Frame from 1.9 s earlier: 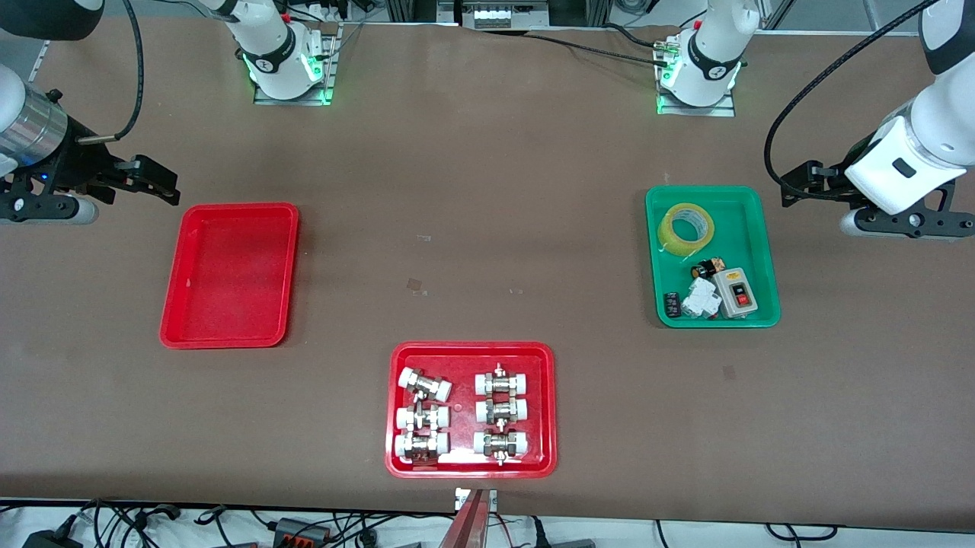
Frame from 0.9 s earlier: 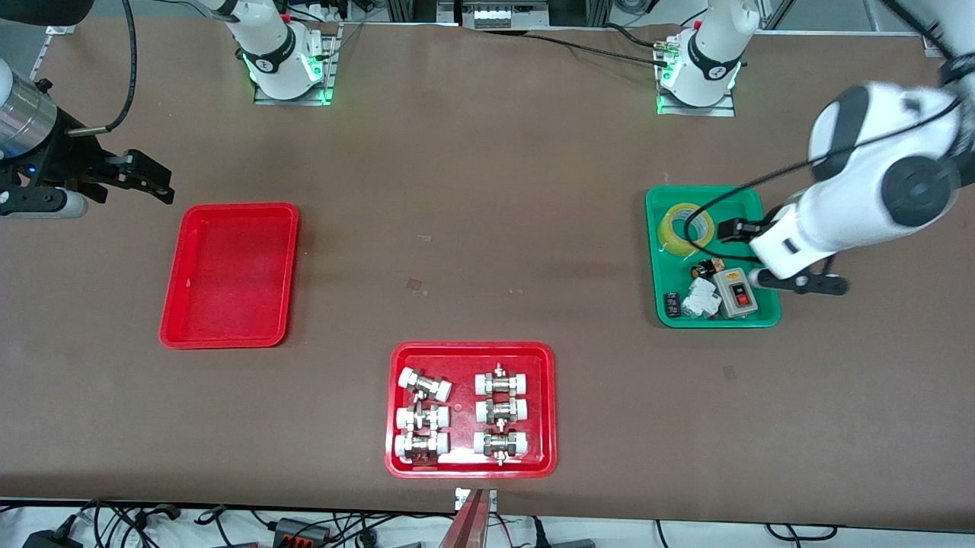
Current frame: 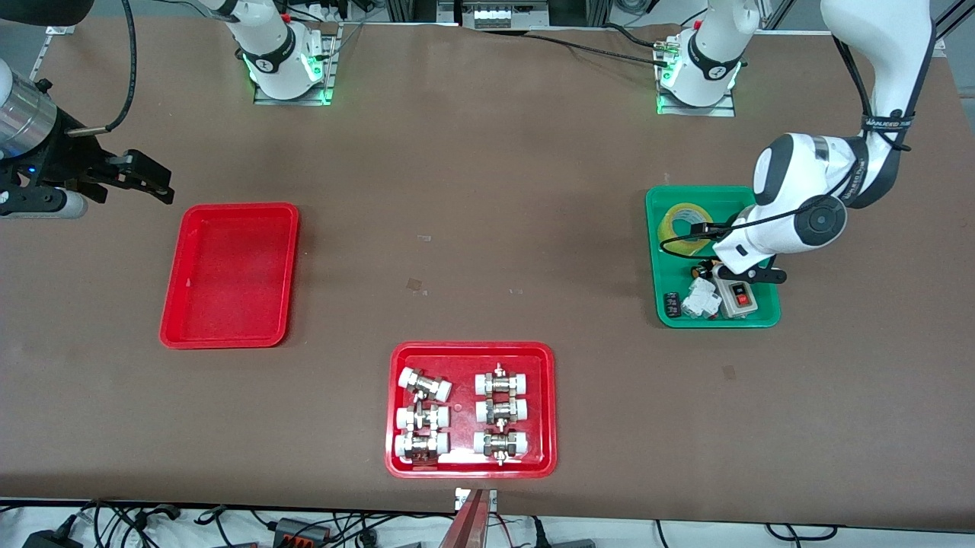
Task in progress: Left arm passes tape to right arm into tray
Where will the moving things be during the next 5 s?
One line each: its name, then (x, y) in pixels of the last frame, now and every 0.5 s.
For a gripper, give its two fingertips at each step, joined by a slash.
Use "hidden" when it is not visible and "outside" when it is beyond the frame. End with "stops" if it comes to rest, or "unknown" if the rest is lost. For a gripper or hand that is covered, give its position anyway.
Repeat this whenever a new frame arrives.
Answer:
yellow tape roll: (686, 228) (686, 228) (686, 228) (688, 229) (690, 230) (695, 230) (701, 227) (705, 222) (654, 198) (559, 215) (483, 234)
robot's left gripper: (697, 235)/(738, 237) (688, 232)/(728, 235) (686, 230)/(723, 233) (692, 230)/(717, 233) (703, 232)/(712, 233) (711, 233)/(719, 234) (717, 227)/(727, 229) (728, 225)/(738, 227) (679, 203)/(689, 208) (572, 221)/(582, 224) (504, 234)/(515, 236)
robot's right gripper: (107, 197)/(168, 198) (107, 197)/(168, 198) (107, 197)/(168, 198) (107, 197)/(168, 198) (107, 197)/(168, 198) (107, 197)/(168, 198) (107, 197)/(168, 198) (107, 197)/(168, 198) (106, 197)/(167, 198) (102, 197)/(163, 199) (151, 208)/(205, 206)

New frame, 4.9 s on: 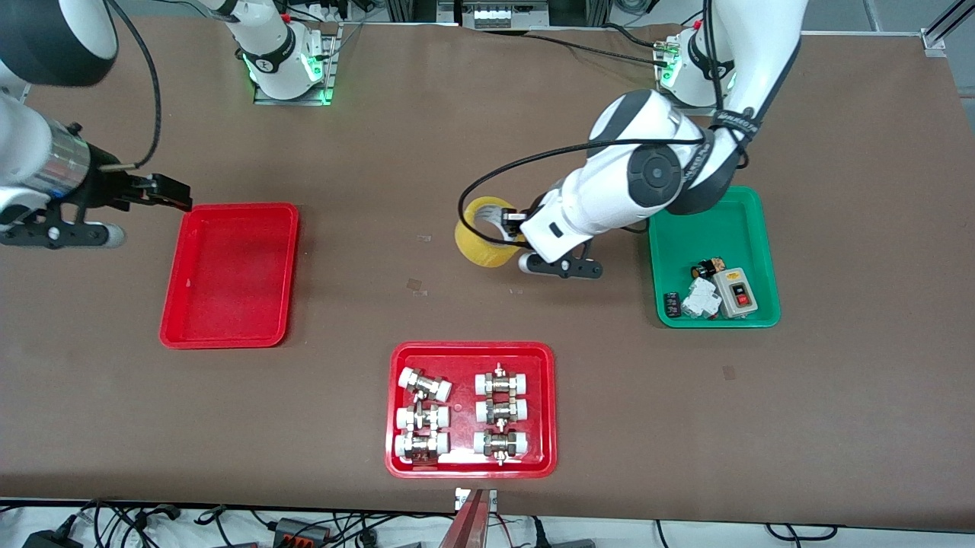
yellow tape roll: (487, 231) (471, 242) (449, 252) (439, 255) (440, 262) (445, 272) (444, 274) (443, 278) (381, 268) (311, 255) (250, 246)
robot's left gripper: (509, 233)/(519, 234) (492, 241)/(502, 242) (468, 249)/(478, 249) (455, 247)/(465, 245) (463, 262)/(473, 261) (463, 270)/(473, 271) (464, 272)/(474, 272) (462, 280)/(495, 281) (528, 258)/(575, 254) (595, 233)/(646, 239) (677, 214)/(733, 221)
robot's right gripper: (131, 205)/(188, 206) (234, 209)/(271, 202) (329, 251)/(356, 243) (397, 273)/(429, 264) (405, 275)/(436, 262) (411, 275)/(436, 264) (415, 275)/(435, 264) (415, 275)/(434, 265) (377, 267)/(393, 257) (261, 247)/(272, 237) (226, 246)/(233, 236)

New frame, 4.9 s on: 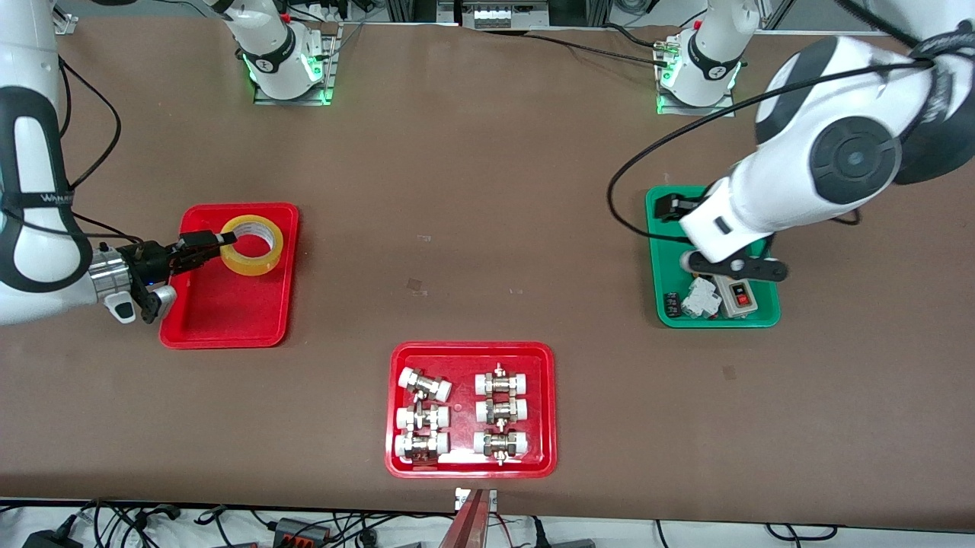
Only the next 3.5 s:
yellow tape roll: (251, 245) (245, 250) (230, 260) (229, 275) stops
robot's left gripper: (666, 217)/(722, 223) (721, 215)/(777, 225) (751, 209)/(807, 220) (780, 203)/(838, 208) (807, 201)/(870, 204) stops
robot's right gripper: (227, 247)/(234, 236) (222, 252)/(230, 242) (206, 269)/(223, 245) (186, 278)/(213, 248) (176, 242)/(223, 230) (142, 186)/(196, 180) (123, 169)/(179, 167) (105, 180)/(163, 178)

